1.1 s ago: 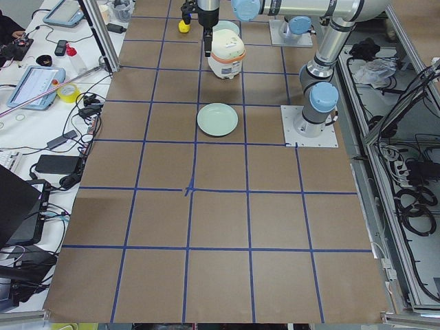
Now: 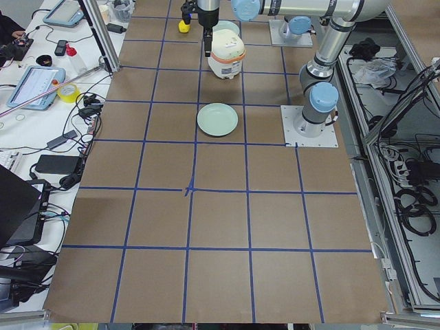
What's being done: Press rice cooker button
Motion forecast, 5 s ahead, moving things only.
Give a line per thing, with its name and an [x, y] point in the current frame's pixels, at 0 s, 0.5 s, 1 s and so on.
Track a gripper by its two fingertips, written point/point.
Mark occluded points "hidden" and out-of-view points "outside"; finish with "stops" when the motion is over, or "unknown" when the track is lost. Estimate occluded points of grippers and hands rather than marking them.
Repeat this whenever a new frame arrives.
right gripper: outside outside outside outside outside outside [217, 23]/[217, 21] [218, 26]/[218, 25] [219, 30]/[219, 29] stops

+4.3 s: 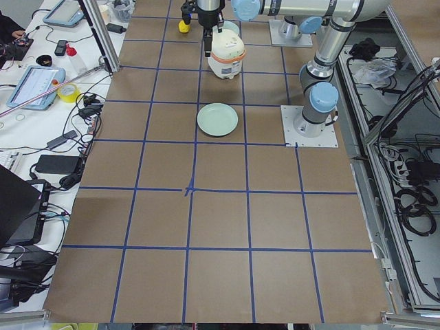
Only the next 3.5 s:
white rice cooker lid: [228, 43] [228, 42] [228, 42] [229, 39] [233, 36] stops
right gripper: [220, 32]/[220, 31] [219, 31]/[219, 30] [218, 30]/[218, 29] [216, 26]/[216, 24] [213, 18]/[213, 16] [211, 10]/[211, 8] [210, 6]/[210, 4] outside

